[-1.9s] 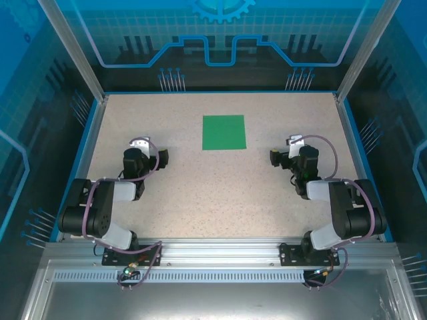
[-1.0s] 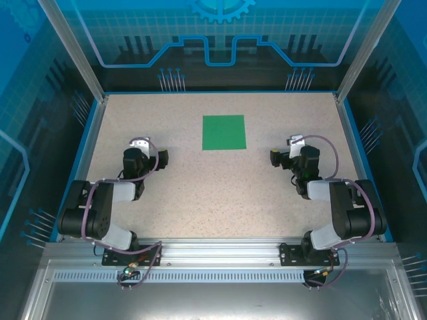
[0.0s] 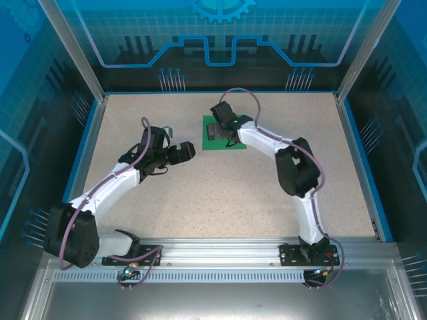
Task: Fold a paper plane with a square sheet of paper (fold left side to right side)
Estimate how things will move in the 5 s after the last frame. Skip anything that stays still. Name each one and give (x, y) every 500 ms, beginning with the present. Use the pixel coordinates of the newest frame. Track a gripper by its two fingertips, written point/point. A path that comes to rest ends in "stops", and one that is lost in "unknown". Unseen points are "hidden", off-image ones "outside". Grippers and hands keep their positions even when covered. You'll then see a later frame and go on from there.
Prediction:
green square paper sheet: (224, 132) (222, 141) (219, 151) (219, 158) (220, 159) (220, 159) (220, 159) (217, 158) (223, 142) (227, 117) (221, 112)
robot's left gripper: (172, 157)/(192, 151) (171, 157)/(191, 152) (170, 158)/(190, 153) (172, 163)/(192, 157) (191, 161)/(204, 154) (198, 159)/(210, 152) (199, 165)/(210, 158) (199, 165)/(208, 160) (179, 142)/(187, 134) (186, 132)/(190, 121) (209, 127)/(208, 115)
robot's right gripper: (214, 132)/(235, 130) (211, 137)/(231, 137) (212, 153)/(233, 154) (215, 171)/(237, 172) (220, 161)/(243, 161) (228, 150)/(249, 152) (225, 155)/(246, 158) (217, 158)/(228, 159) (223, 145)/(227, 147) (229, 118)/(229, 120) (227, 104)/(226, 106)

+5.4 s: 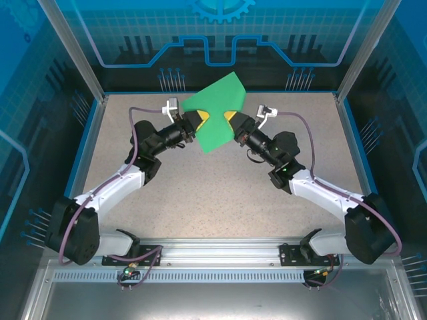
green square paper sheet: (214, 112) (216, 147) (218, 181) (221, 181) (224, 180) stops
robot's left gripper: (209, 117)/(208, 115) (209, 145)/(209, 145) (209, 177)/(209, 177) (207, 175)/(212, 173) (212, 171)/(219, 165) (220, 173)/(226, 168) (222, 170)/(226, 167) (219, 171)/(224, 167) (212, 179)/(220, 174) (216, 183)/(223, 179) (215, 183)/(223, 180)
robot's right gripper: (226, 113)/(226, 116) (251, 138)/(263, 144) (244, 171)/(248, 173) (231, 179)/(234, 180) (232, 182)/(235, 183) (233, 176)/(239, 179) (230, 167)/(236, 171) (231, 173)/(231, 173) (236, 180)/(236, 180) (236, 180)/(237, 181) (247, 174)/(252, 175)

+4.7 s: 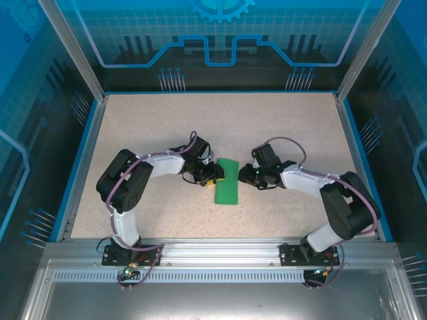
robot's left gripper: (216, 183)/(223, 180) (215, 183)/(223, 180) (215, 183)/(223, 180) (215, 183)/(223, 180) (215, 183)/(223, 180) (215, 184)/(223, 180) (215, 183)/(223, 180) (211, 183)/(222, 179) (208, 177)/(219, 173) (213, 185)/(221, 182) (213, 186)/(220, 183)
robot's right gripper: (240, 178)/(245, 179) (248, 174)/(253, 175) (249, 174)/(254, 176) (248, 174)/(253, 176) (245, 174)/(249, 176) (238, 181)/(240, 181) (234, 182)/(234, 183) (234, 183)/(234, 183) (233, 183)/(234, 183) (233, 183)/(234, 183) (234, 174)/(236, 174)

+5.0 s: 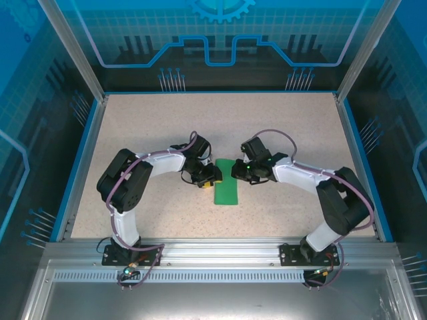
robot's left gripper: (213, 186)/(220, 183) (212, 186)/(220, 183) (212, 186)/(219, 183) (212, 186)/(220, 183) (212, 186)/(220, 183) (212, 186)/(220, 183) (209, 181)/(219, 178) (219, 177)/(224, 175) (218, 185)/(224, 183) (212, 186)/(217, 184) (217, 180)/(222, 179)
robot's right gripper: (233, 174)/(236, 175) (242, 175)/(245, 175) (243, 174)/(245, 175) (242, 174)/(244, 175) (235, 184)/(237, 184) (232, 186)/(234, 187) stops

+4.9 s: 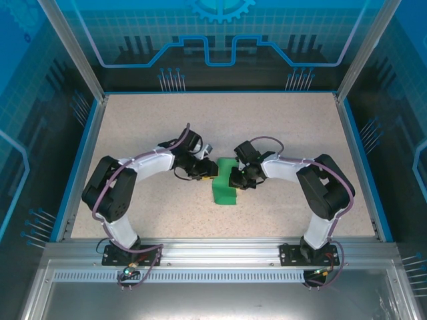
robot's left gripper: (213, 178)/(218, 176) (220, 187)/(224, 186) (219, 189)/(223, 188) (219, 189)/(223, 188) (219, 193)/(223, 192) (217, 199)/(221, 199) (216, 205)/(221, 205) (218, 208)/(223, 208) (216, 213)/(221, 213) (218, 193)/(223, 193) (218, 196)/(222, 195)
robot's right gripper: (231, 186)/(233, 187) (231, 186)/(233, 187) (230, 179)/(232, 179) (224, 174)/(226, 174) (226, 176)/(227, 176) (225, 176)/(226, 177) (225, 177)/(226, 177) (224, 177)/(226, 177) (224, 176)/(225, 176) (223, 175)/(225, 175) (225, 166)/(229, 167)

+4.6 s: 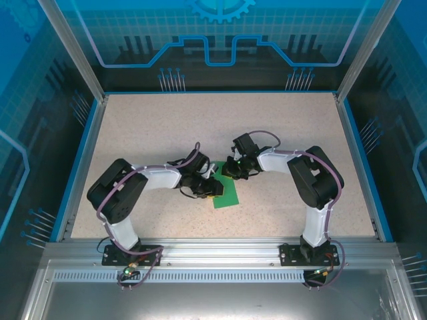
robot's left gripper: (218, 196)/(222, 195) (218, 196)/(222, 195) (218, 195)/(223, 194) (222, 185)/(227, 184) (218, 185)/(224, 184) (217, 183)/(223, 181) (214, 172)/(220, 170) (217, 164)/(223, 161) (212, 160)/(217, 157) (224, 166)/(228, 164) (224, 162)/(228, 160)
robot's right gripper: (223, 174)/(225, 175) (228, 166)/(231, 167) (232, 195)/(233, 196) stops

